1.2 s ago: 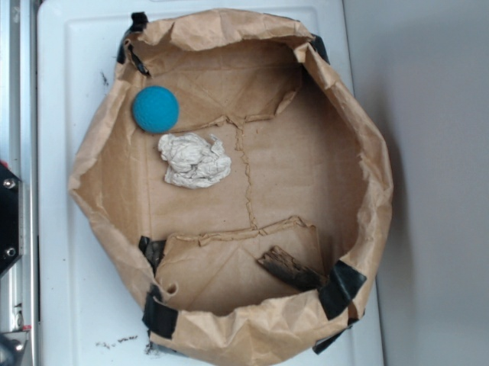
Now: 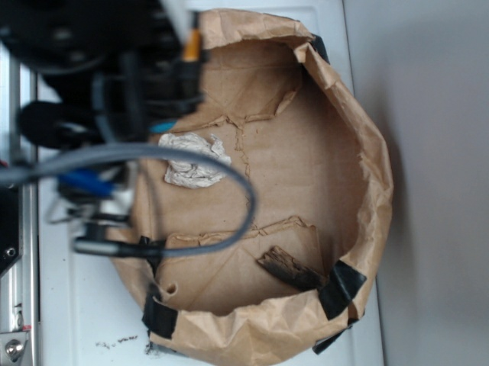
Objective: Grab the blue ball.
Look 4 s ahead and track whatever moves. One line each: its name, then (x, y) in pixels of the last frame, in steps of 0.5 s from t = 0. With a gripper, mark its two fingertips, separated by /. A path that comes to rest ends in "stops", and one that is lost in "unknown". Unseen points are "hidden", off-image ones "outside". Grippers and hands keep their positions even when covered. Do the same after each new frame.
blue ball: (155, 109) hidden (155, 109) (154, 108) (154, 108) (154, 111) (157, 122) (160, 124) (164, 126)
crumpled white paper: (194, 160) (194, 160) (195, 160) (198, 160) (201, 160) (209, 159) (222, 155) stops
robot's right gripper: (139, 97)/(121, 198) (162, 91)/(150, 192) (196, 115)/(188, 192) (177, 99)/(161, 165) (169, 81)/(151, 145) (171, 97)/(153, 158) (173, 117)/(161, 162) (174, 115)/(163, 154) (192, 124)/(181, 170)

